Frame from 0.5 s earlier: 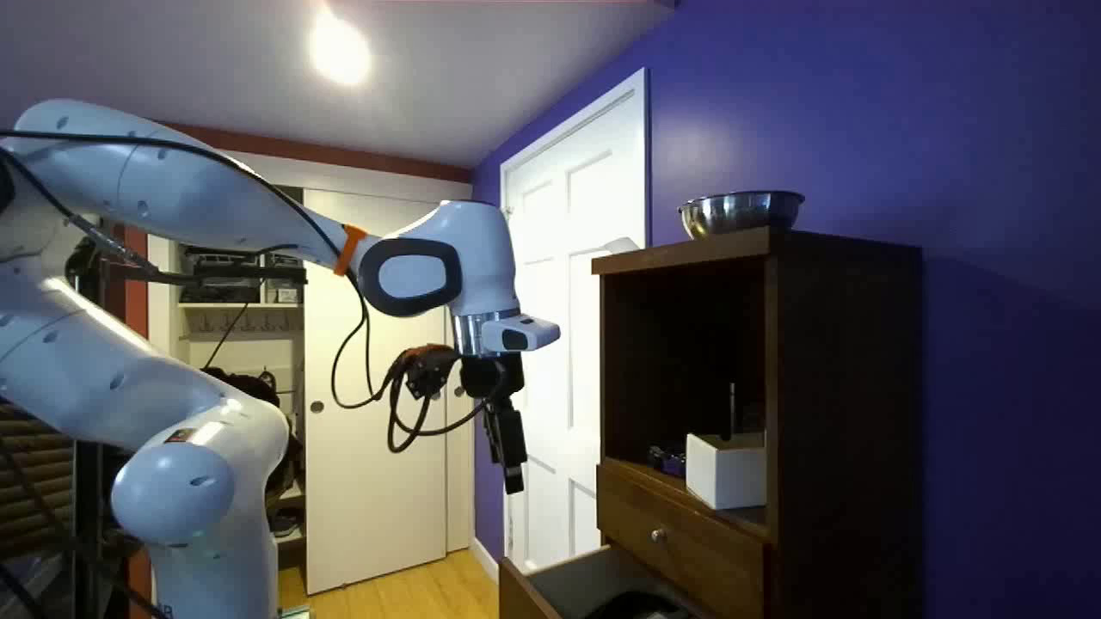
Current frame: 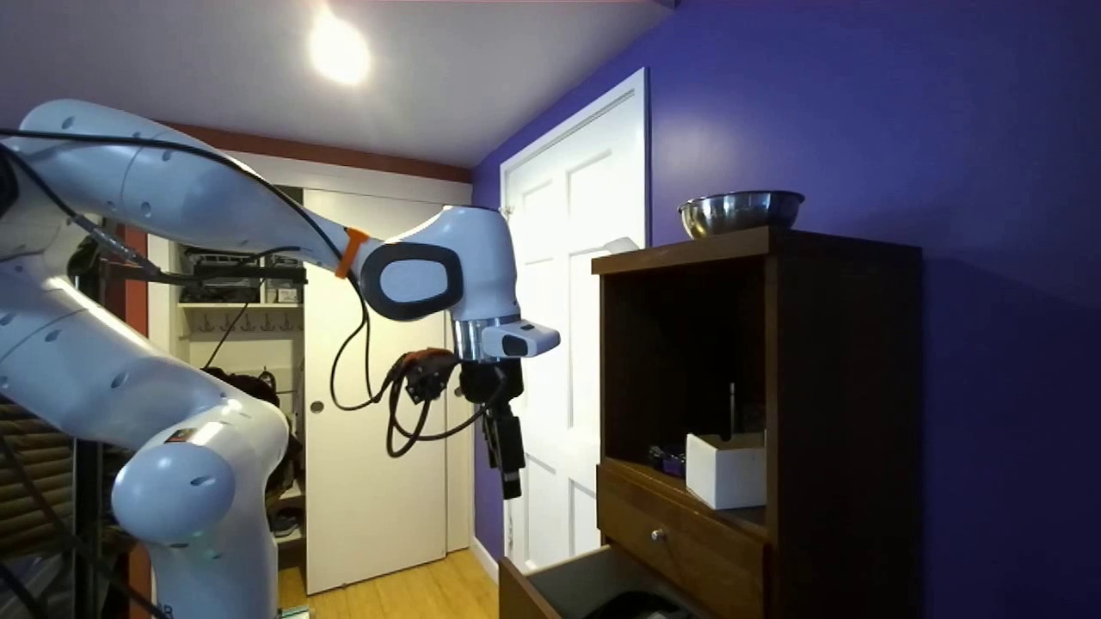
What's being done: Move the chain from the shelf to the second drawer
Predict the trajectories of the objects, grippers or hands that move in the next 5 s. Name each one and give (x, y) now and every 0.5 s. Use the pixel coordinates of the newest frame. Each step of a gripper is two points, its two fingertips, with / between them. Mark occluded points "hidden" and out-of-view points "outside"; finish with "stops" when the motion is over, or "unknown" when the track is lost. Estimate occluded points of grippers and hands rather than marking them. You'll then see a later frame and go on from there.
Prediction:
gripper: (513, 496)/(500, 468) (548, 451)/(541, 425) (615, 455)/(615, 427) (640, 457)/(641, 430) (646, 460)/(651, 439) (656, 470)/(662, 449) (672, 471)/(675, 463) (679, 474)/(679, 471) (646, 481)/(645, 477) (613, 486)/(612, 481) (615, 475)/(614, 469)

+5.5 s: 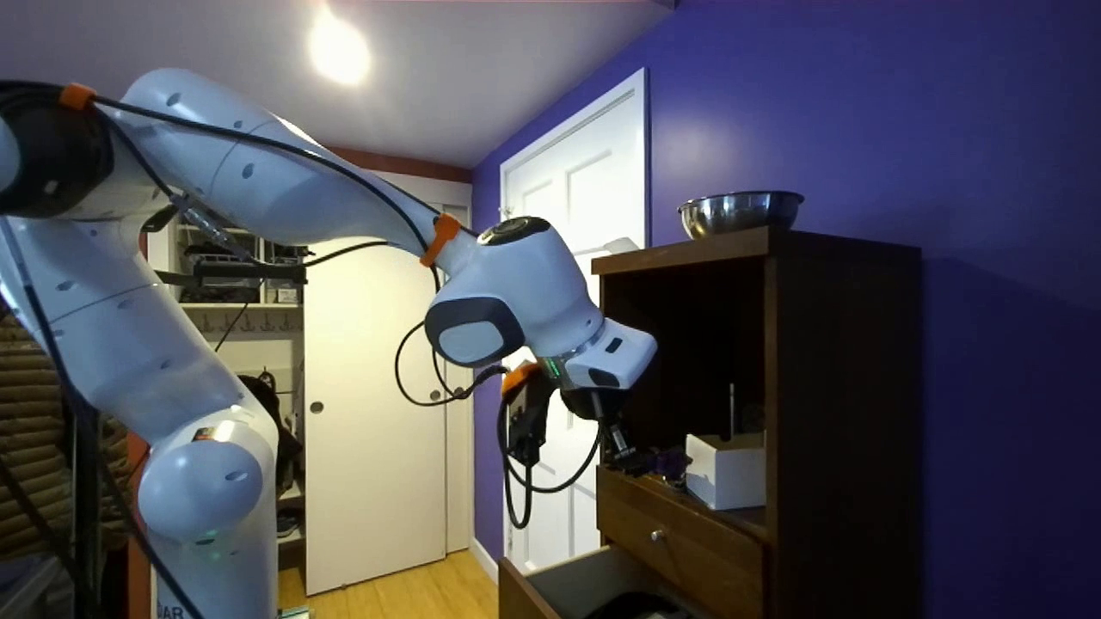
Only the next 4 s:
purple collar with metal chain: (667, 466) (674, 433) (665, 411) (651, 413) (651, 420) (657, 449) (653, 507) (646, 550) (639, 593)
gripper: (641, 474)/(638, 467) (631, 401)/(629, 394) (614, 339)/(612, 332) (610, 290)/(607, 282) (622, 279)/(618, 274) (628, 332)/(624, 328) (632, 409)/(628, 405) (612, 512)/(609, 508) (590, 546)/(586, 539)

